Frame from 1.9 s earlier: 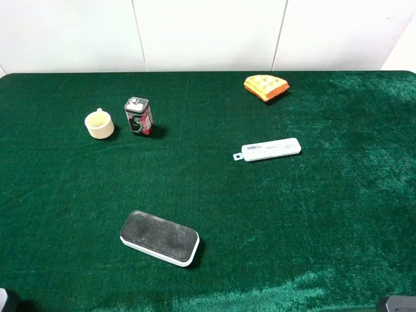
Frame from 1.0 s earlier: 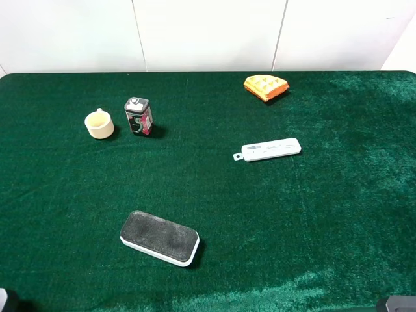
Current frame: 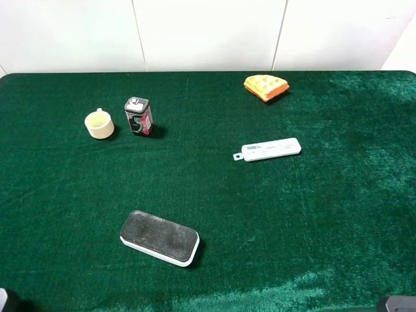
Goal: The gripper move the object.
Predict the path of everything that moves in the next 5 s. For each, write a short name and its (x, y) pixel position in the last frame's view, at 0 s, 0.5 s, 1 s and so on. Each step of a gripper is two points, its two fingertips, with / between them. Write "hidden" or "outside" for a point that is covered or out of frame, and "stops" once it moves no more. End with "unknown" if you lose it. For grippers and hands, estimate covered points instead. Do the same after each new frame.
black robot gripper: outside outside outside (233, 194)/(277, 174) (175, 208)/(216, 180) (127, 247)/(161, 206) (115, 261)/(144, 219) (118, 259)/(144, 219) (131, 262)/(156, 223) (143, 259)/(166, 220) (148, 260)/(170, 222)

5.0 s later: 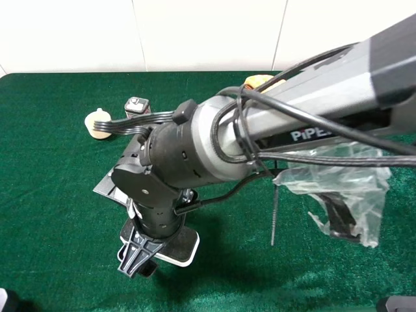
black and white board eraser: (160, 238) (160, 238) (156, 233) (153, 229) (150, 224) (136, 204) (142, 172) (168, 145) (194, 118) (227, 96) (259, 86)
black robot gripper: (148, 260)/(170, 222) (150, 262)/(171, 225) (146, 256)/(167, 220) (143, 250)/(163, 215) (139, 244)/(159, 211) (122, 224)/(148, 189) (126, 194)/(156, 157) (152, 164)/(184, 133) (179, 135)/(213, 110) (211, 110)/(246, 89) (242, 97)/(276, 81)

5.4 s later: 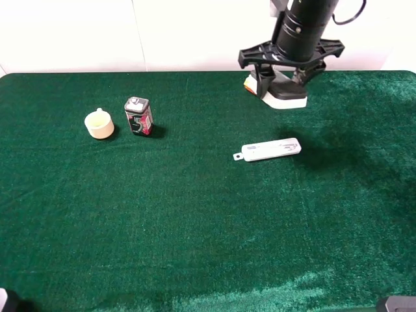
black and white board eraser: (278, 89) (296, 104) (316, 119) (325, 134) (334, 143) (337, 145) (336, 148) stops
black robot gripper: (261, 99)/(295, 86) (280, 113)/(312, 102) (300, 125)/(333, 118) (309, 138)/(342, 132) (318, 146)/(351, 141) (319, 146)/(357, 143) (316, 148)/(361, 147) (323, 138)/(373, 139) (351, 122)/(401, 123) outside outside

